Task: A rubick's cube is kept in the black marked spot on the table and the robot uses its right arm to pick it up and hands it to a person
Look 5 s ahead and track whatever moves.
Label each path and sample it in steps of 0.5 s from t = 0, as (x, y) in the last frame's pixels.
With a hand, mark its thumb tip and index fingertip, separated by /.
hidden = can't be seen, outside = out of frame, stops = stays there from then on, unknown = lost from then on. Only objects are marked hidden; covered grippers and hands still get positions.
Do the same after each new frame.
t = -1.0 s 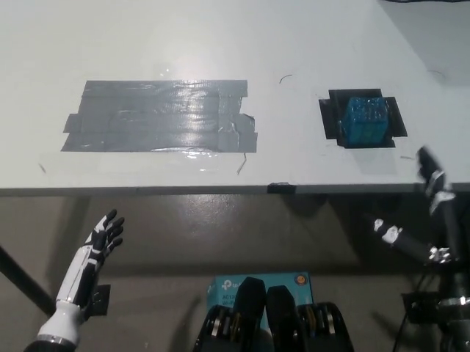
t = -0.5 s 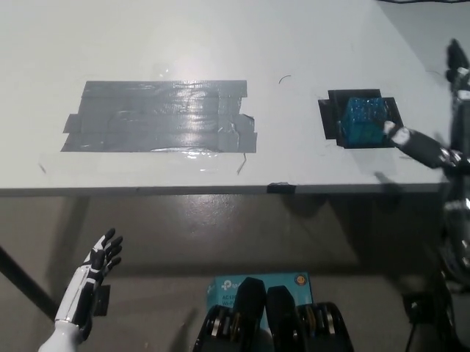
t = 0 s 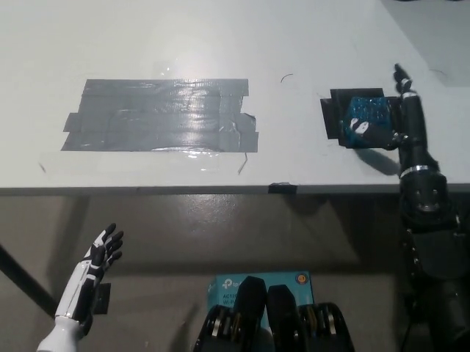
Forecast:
blue Rubik's cube: (366, 121) (366, 121) (376, 111) (380, 109) (394, 84) (394, 24) (340, 0) (297, 30) (291, 60) (292, 81) hidden
left robot hand: (101, 246)/(114, 224) (102, 244)/(115, 221) (103, 236)/(115, 214) (102, 232)/(115, 209) (103, 232)/(115, 209) (103, 234)/(116, 211) (105, 233)/(118, 209) (105, 230)/(118, 206) (106, 227)/(118, 202) stops
right robot hand: (350, 122)/(397, 65) (343, 131)/(384, 82) (361, 105)/(382, 83) (364, 102)/(386, 81) (378, 81)/(406, 50) (376, 24)/(412, 11) (320, 0)/(351, 0) (276, 34)/(300, 4) (269, 62)/(289, 28) (270, 89)/(297, 51) (270, 28)/(317, 0)
human hand: outside outside outside outside (269, 39)/(295, 99) (259, 64)/(285, 122) (253, 71)/(280, 119) (255, 54)/(276, 92) (269, 51)/(278, 92) (278, 62)/(276, 108) outside

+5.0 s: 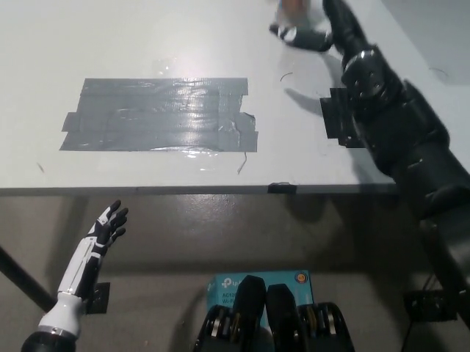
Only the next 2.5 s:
left robot hand: (107, 225)/(120, 201) (108, 226)/(120, 203) (109, 228)/(121, 207) (110, 234)/(122, 212) (113, 239)/(125, 218) (117, 210)/(129, 189)
right robot hand: (270, 28)/(317, 0) (287, 40)/(339, 0) (326, 143)/(368, 77) (365, 223)/(405, 160) (386, 267)/(418, 206) (385, 243)/(418, 179)

